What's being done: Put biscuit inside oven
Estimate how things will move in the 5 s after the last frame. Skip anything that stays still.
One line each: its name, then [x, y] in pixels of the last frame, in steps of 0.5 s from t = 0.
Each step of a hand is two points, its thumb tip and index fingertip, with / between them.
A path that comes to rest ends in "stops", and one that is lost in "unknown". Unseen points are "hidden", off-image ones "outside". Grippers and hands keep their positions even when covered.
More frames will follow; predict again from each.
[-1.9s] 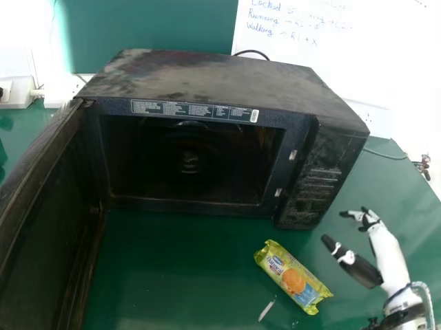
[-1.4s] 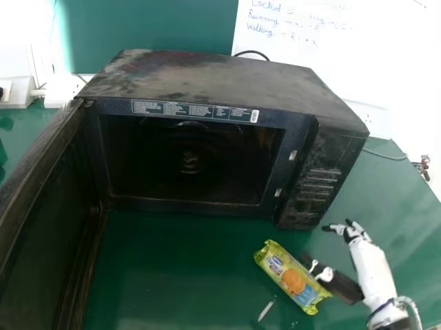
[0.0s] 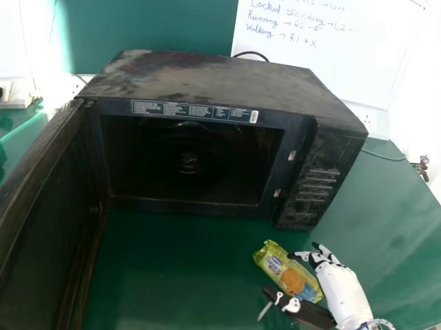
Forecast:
white five-fingered robot hand: [264, 289]/[288, 256] [265, 291]/[289, 258] [273, 283]/[296, 253] [278, 282]/[300, 253] [277, 284]/[299, 253] [282, 291]/[303, 257] [288, 291]/[312, 258] [277, 293]/[303, 259] [272, 293]/[299, 260] [275, 291]/[301, 259] [280, 284]/[303, 254]

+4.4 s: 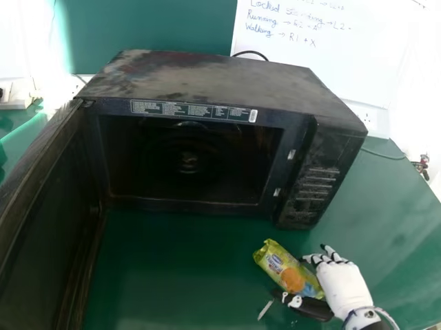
white five-fingered robot hand: [274, 292]/[300, 260] [280, 284]/[305, 254] [277, 285]/[299, 254] [280, 285]/[302, 255] [283, 284]/[305, 256] [283, 283]/[305, 256] [278, 283]/[300, 254] [276, 282]/[297, 253] [275, 280]/[297, 253] [274, 279]/[297, 253] [272, 277]/[295, 252]

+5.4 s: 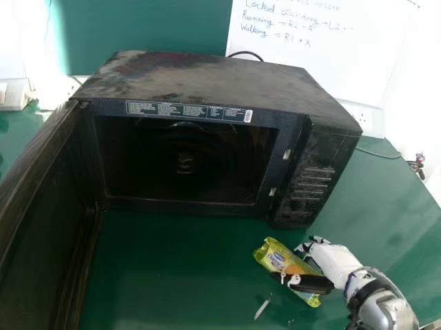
yellow-green biscuit packet: [291, 272] [298, 274] [304, 277] [306, 276] [306, 274] [307, 275] [304, 275] [301, 273] [297, 270] [293, 268] [293, 268]
white five-fingered robot hand: [271, 275]/[294, 252] [282, 275]/[301, 245] [287, 274]/[307, 246] [290, 273]/[312, 246] [293, 272]/[318, 246] [292, 273]/[317, 248] [290, 273]/[315, 249] [287, 277]/[312, 252] [283, 282]/[307, 254] [279, 286]/[303, 257] [277, 282]/[302, 254]

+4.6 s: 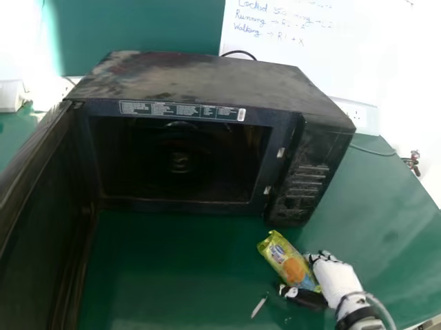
white five-fingered robot hand: [278, 287]/[302, 257] [277, 281]/[302, 254] [277, 273]/[301, 251] [279, 260]/[301, 252] [279, 255]/[302, 253] [276, 257]/[299, 251] [275, 256]/[302, 238] [274, 256]/[303, 233] [283, 255]/[309, 231] [286, 264]/[310, 240] [286, 270]/[309, 244]

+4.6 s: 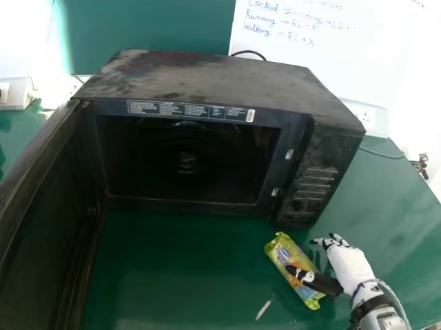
yellow-green biscuit packet: [298, 270] [297, 270] [296, 269] [294, 264] [293, 260] stops
white five-fingered robot hand: [287, 267]/[310, 242] [286, 271]/[309, 244] [285, 276]/[308, 246] [281, 273]/[303, 248] [278, 267]/[301, 248] [277, 258]/[303, 246] [277, 252]/[304, 245] [275, 255]/[302, 243] [275, 260]/[299, 236] [276, 262]/[299, 231] [278, 264]/[300, 231]

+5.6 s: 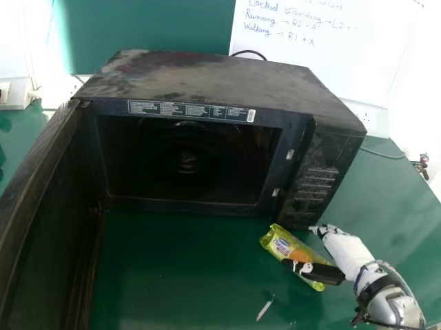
white five-fingered robot hand: [283, 261]/[306, 228] [283, 264]/[306, 232] [280, 262]/[301, 238] [277, 254]/[302, 235] [276, 252]/[301, 234] [274, 255]/[299, 235] [272, 257]/[298, 237] [272, 259]/[297, 238] [271, 261]/[297, 239] [274, 258]/[298, 239] [286, 240]/[302, 237]

